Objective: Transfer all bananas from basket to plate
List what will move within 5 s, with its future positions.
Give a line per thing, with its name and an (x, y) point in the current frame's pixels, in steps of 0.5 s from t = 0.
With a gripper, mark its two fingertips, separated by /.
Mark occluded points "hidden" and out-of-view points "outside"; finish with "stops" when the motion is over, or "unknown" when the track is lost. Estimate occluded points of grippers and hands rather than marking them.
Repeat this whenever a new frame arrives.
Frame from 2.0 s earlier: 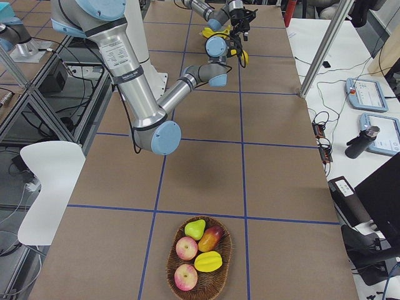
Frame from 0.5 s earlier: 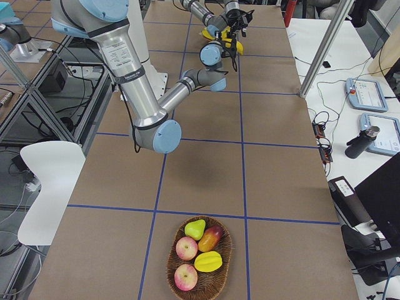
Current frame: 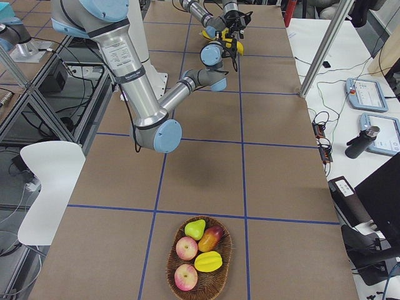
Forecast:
yellow banana: (237, 46) (237, 46) (236, 45) (232, 39) (228, 33) (225, 27) (223, 24) (221, 22) (219, 20) (218, 23) (217, 26)
robot's left gripper: (232, 49)/(241, 40) (232, 50)/(240, 41) (233, 50)/(237, 45) (232, 50)/(236, 45) (232, 44)/(234, 42) (230, 29)/(231, 27) (227, 21)/(227, 21) (224, 20)/(224, 21) (224, 22)/(225, 23) (223, 25)/(224, 26) (220, 29)/(221, 31)
robot's right gripper: (221, 39)/(220, 48) (221, 39)/(220, 47) (221, 37)/(221, 49) (222, 36)/(222, 54) (228, 57)/(227, 74) (233, 73)/(232, 90) (237, 82)/(236, 99) (237, 87)/(236, 103) (237, 91)/(236, 107) (239, 105)/(239, 122) (244, 117)/(247, 134)

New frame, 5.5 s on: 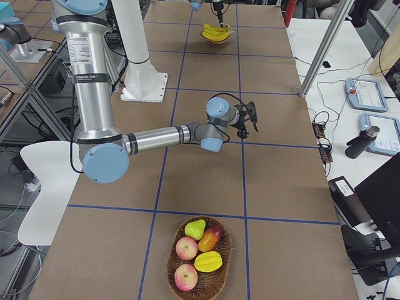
robot's left gripper: (221, 25)/(222, 28) (224, 17)/(225, 20) (229, 13)/(228, 17) (230, 5)/(228, 10) (229, 2)/(227, 8) (226, 5)/(224, 9) (226, 5)/(224, 9) (228, 2)/(226, 8) (226, 3)/(223, 9) stops
robot's right gripper: (245, 116)/(248, 133) (246, 119)/(249, 136) (254, 136)/(257, 155) (251, 164)/(256, 184) (230, 175)/(234, 196) (223, 176)/(227, 196) (225, 173)/(229, 194) (226, 170)/(231, 190) (228, 170)/(232, 190) (229, 168)/(234, 188) (229, 166)/(233, 187)

